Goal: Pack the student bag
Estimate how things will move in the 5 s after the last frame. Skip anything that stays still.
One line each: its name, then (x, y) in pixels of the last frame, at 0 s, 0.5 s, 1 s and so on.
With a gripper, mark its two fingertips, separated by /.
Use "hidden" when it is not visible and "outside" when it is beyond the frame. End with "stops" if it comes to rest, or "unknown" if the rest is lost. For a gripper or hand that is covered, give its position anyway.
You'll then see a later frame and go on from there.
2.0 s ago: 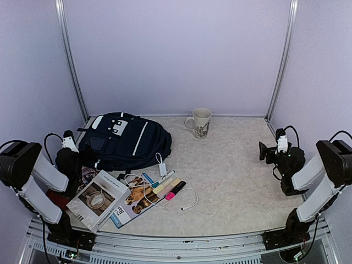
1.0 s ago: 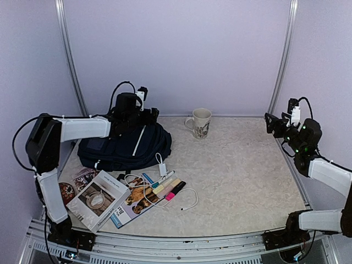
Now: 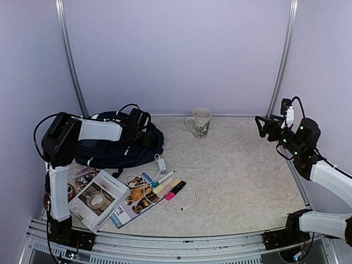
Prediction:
navy backpack: (118, 140) (128, 139) (148, 154) (151, 179) (151, 180) (151, 180) (157, 170) (166, 159) (187, 164) (187, 161) (189, 165)
white charger with cable: (161, 185) (162, 186) (162, 186) hidden hidden (176, 193) hidden hidden hidden (173, 188) (173, 188)
robot's left gripper: (143, 137)/(144, 138) (136, 105)/(137, 106) (150, 150)/(151, 151) (153, 166)/(162, 189) (105, 154)/(125, 153) (108, 164)/(126, 160) (117, 138)/(138, 142) (109, 128)/(130, 130) (120, 124)/(138, 131) (156, 98)/(166, 118) (168, 104)/(172, 129)
robot's right gripper: (256, 117)/(270, 116) (237, 102)/(251, 98) (198, 134)/(207, 121) (202, 156)/(214, 146) (189, 167)/(201, 162) (187, 167)/(188, 166) (194, 159)/(195, 158) (205, 142)/(205, 141) (212, 131)/(212, 130) (203, 121)/(202, 119) (203, 127)/(202, 125)

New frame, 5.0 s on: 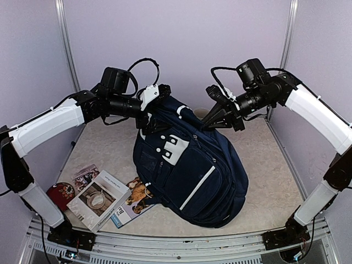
navy backpack: (189, 164) (190, 169) (188, 161) (186, 149) (183, 143) (182, 142) (180, 142) (180, 143) (181, 144) stops
white charger with cable: (173, 188) (174, 188) (178, 188) (182, 187) (185, 186) (187, 185) (189, 184) stops
robot's left gripper: (167, 104)/(171, 128) (169, 117)/(170, 117) (160, 119)/(160, 120) (151, 110)/(152, 111) (145, 107)/(145, 107) (142, 109)/(143, 109) (142, 109)/(143, 110) (145, 112)/(145, 113) (148, 119)/(148, 119) stops
robot's right gripper: (203, 127)/(202, 125) (205, 130)/(205, 128) (214, 104)/(221, 92) (229, 93)/(236, 90) (222, 98)/(225, 95) (217, 115)/(221, 112) (208, 130)/(211, 127) (203, 131)/(208, 128) (204, 125)/(210, 122) (212, 121)/(219, 117) (227, 127)/(234, 119)

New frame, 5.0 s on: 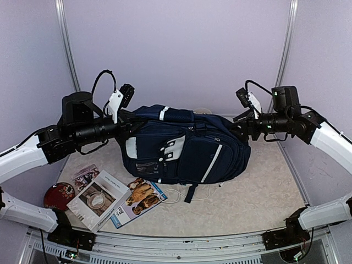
navy backpack: (183, 145) (183, 145) (183, 146) (182, 139) (182, 133) (184, 136) (186, 139) (185, 139) (183, 138) (180, 137) (179, 137)
robot's left gripper: (146, 119)/(147, 119) (146, 119)/(146, 119) (147, 120)/(147, 120) (143, 109)/(156, 127) (142, 85)/(159, 107) (116, 102)/(133, 116) (155, 83)/(170, 107) (191, 106)/(203, 129) (188, 116)/(189, 118) (182, 110)/(183, 111) (183, 111)/(185, 113)
robot's right gripper: (226, 129)/(234, 120) (235, 132)/(239, 117) (230, 139)/(233, 133) (229, 127)/(229, 126) (231, 107)/(231, 106) (233, 109)/(233, 108) (230, 108)/(230, 107) (226, 107)/(226, 106) (223, 103)/(224, 96) (213, 92)/(220, 78) (193, 123)/(201, 109)

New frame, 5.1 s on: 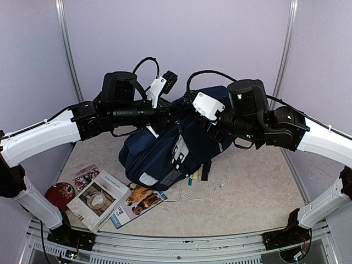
robot's right gripper: (196, 121)/(204, 107) (200, 124)/(210, 108) (190, 121)/(200, 107) (195, 123)/(205, 108) (204, 115)/(206, 113) (217, 111)/(217, 111) (222, 110)/(222, 109) (199, 112)/(204, 104) (202, 111)/(209, 100) (202, 105)/(208, 95) (207, 101)/(207, 100)

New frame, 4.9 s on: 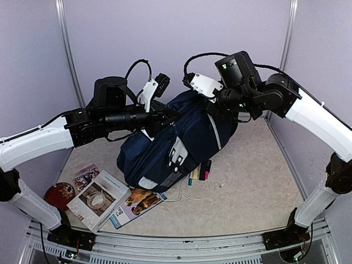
navy backpack: (177, 137) (177, 136) (174, 136) (175, 134) (171, 135) (169, 136) (166, 140) (165, 141) (185, 138) (198, 136) (192, 140)
white charger with cable: (191, 184) (191, 184) (191, 184) (191, 184) (191, 184) (191, 184) (191, 184) (191, 184) (202, 168) (210, 156) (210, 156)
robot's left gripper: (179, 114)/(180, 115) (176, 113)/(178, 114) (172, 114)/(173, 115) (163, 114)/(166, 117) (152, 108)/(166, 127) (163, 93)/(174, 102) (156, 100)/(156, 101) (148, 104)/(149, 104) (149, 110)/(157, 127) (166, 108)/(180, 124) (173, 117)/(174, 118)
robot's right gripper: (205, 103)/(208, 98) (217, 100)/(218, 100) (222, 96)/(222, 95) (207, 78)/(207, 78) (196, 80)/(196, 79) (183, 83)/(183, 82) (206, 87)/(206, 87) (225, 111)/(225, 111) (226, 81)/(226, 81) (208, 79)/(208, 79) (212, 79)/(212, 79)

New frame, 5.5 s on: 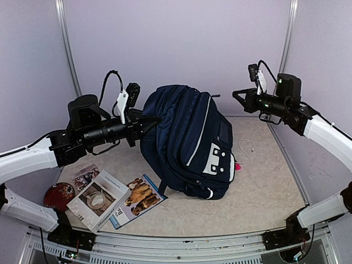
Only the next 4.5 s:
navy backpack: (187, 142) (168, 135) (150, 128) (131, 121) (134, 122) (136, 123) (135, 123) stops
white charger with cable: (210, 156) (210, 156) (210, 156) (210, 156) (210, 156) (210, 156) (210, 156) (198, 155) (196, 166) (196, 167)
peach highlighter: hidden hidden hidden (223, 155) (223, 155) (223, 155) (223, 155) (215, 120) (175, 103) (159, 114)
robot's left gripper: (159, 117)/(160, 119) (152, 114)/(153, 116) (118, 84)/(120, 85) (137, 90)/(139, 91) (138, 98)/(139, 99) (133, 97)/(135, 98) (128, 97)/(130, 98) (129, 101)/(130, 102) stops
robot's right gripper: (233, 94)/(233, 94) (232, 100)/(232, 100) (233, 109)/(236, 108) (221, 135)/(227, 133) (218, 150)/(227, 147) (217, 151)/(223, 149) (217, 154)/(220, 152) (211, 120)/(215, 119) (174, 95)/(176, 91) (154, 113)/(155, 108)

